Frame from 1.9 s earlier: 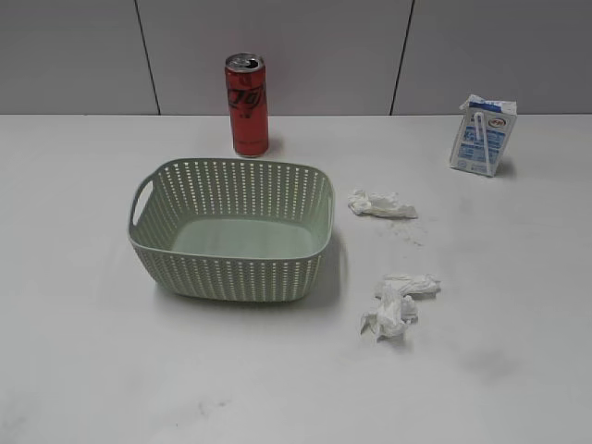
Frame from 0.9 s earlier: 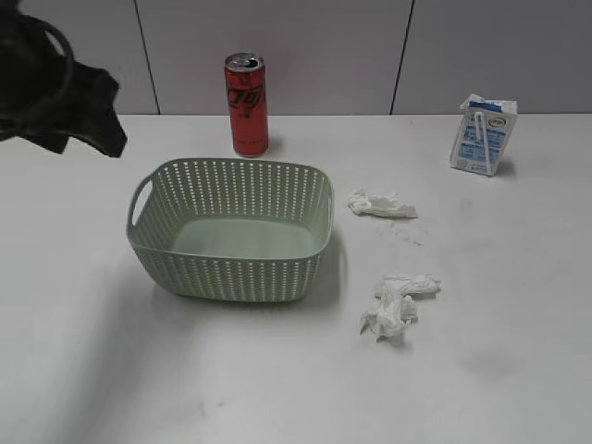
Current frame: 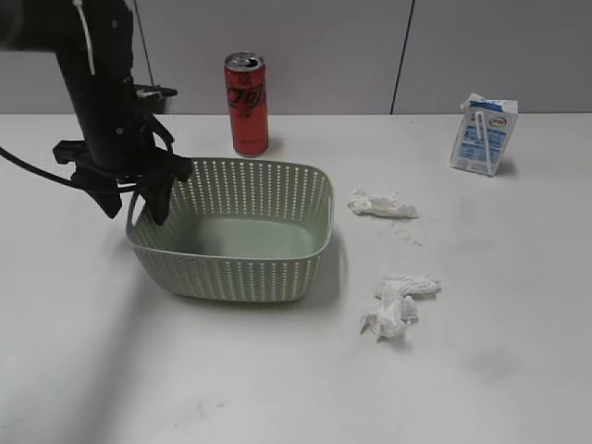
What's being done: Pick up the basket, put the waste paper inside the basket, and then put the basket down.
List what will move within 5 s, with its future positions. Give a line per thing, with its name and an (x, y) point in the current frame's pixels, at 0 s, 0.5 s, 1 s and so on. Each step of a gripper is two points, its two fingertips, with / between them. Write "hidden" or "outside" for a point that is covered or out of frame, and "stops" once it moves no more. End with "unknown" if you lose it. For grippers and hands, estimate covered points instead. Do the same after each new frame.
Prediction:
green perforated plastic basket: (231, 229) (230, 229) (221, 173) (192, 215) (188, 234) (185, 250) (183, 265) (183, 265) (183, 269) (181, 273) (176, 277)
twisted white tissue: (382, 204) (382, 204) (382, 204) (382, 204) (382, 204) (382, 204) (382, 206) (366, 210) (271, 200) (195, 228) (193, 334)
robot's left gripper: (119, 211)/(159, 221) (154, 226)/(160, 226) (144, 171)/(144, 171) (105, 215)/(105, 215) (99, 266)/(99, 266) (100, 264)/(100, 264) (101, 263)/(101, 263) (100, 264)/(100, 264) (101, 264)/(101, 264) (98, 271)/(98, 271) (91, 277)/(91, 277)
robot's right gripper: outside outside outside outside outside (431, 146)/(462, 127) (364, 216)/(387, 195) (383, 214)/(384, 213) (311, 109)/(311, 109) (194, 206)/(211, 177) (359, 165)/(396, 140)

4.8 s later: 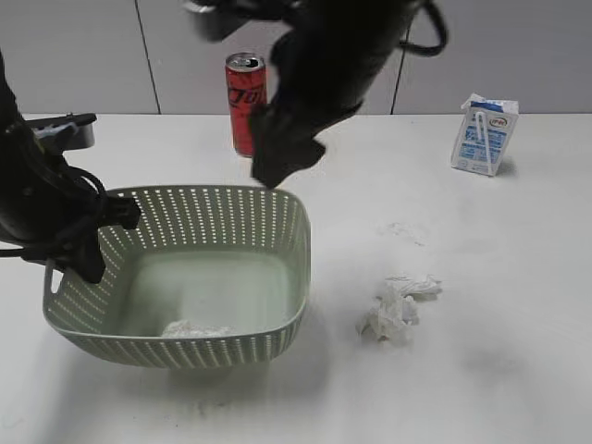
green perforated plastic basket: (179, 277) (173, 278) (176, 276) (177, 274) (177, 274) (177, 274) (178, 272) (180, 269) (190, 257) (213, 230) (237, 202)
crumpled white tissue wad: (389, 314) (389, 314) (398, 321) (399, 319) (248, 182) (205, 272) (193, 280) (195, 277) (202, 267) (220, 244) (237, 220)
folded white tissue: (408, 286) (408, 286) hidden (408, 286) (408, 286) (408, 286) (407, 288) (402, 278) (383, 252) (350, 242) (317, 232)
robot's left gripper: (95, 276)/(95, 276) (89, 277)/(89, 277) (91, 275)/(91, 275) (93, 274)/(93, 274) (93, 274)/(93, 274) (93, 274)/(93, 274) (95, 271)/(95, 271) (96, 270)/(96, 270) (96, 268)/(96, 268) (96, 268)/(96, 268) (140, 205)/(140, 205)
robot's right gripper: (258, 180)/(290, 142) (405, 276)/(440, 250) (371, 344)/(401, 315) (391, 332)/(393, 330) (246, 173)/(248, 171) (223, 205)/(267, 170) (396, 249)/(433, 225) (400, 296)/(413, 287) (303, 190)/(307, 187) (207, 235)/(250, 198) (440, 96)/(491, 83)

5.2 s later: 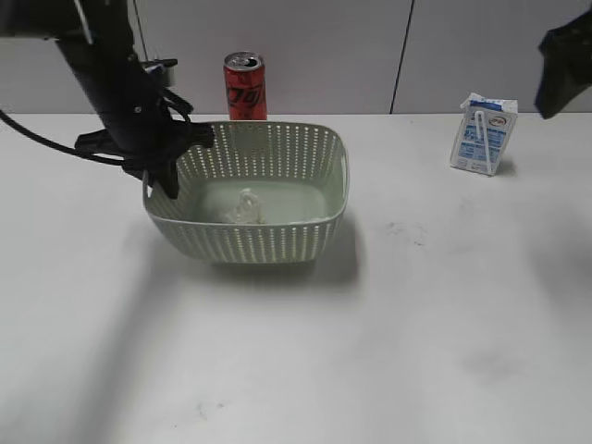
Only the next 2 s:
green perforated plastic basket: (246, 191) (260, 199) (268, 203) stops
crumpled white tissue wad: (244, 211) (254, 213) (260, 215) stops
robot's left gripper: (173, 194)/(173, 194) (169, 209)/(204, 208) (58, 38)/(123, 43) outside outside
robot's right gripper: (542, 108)/outside outside outside outside outside

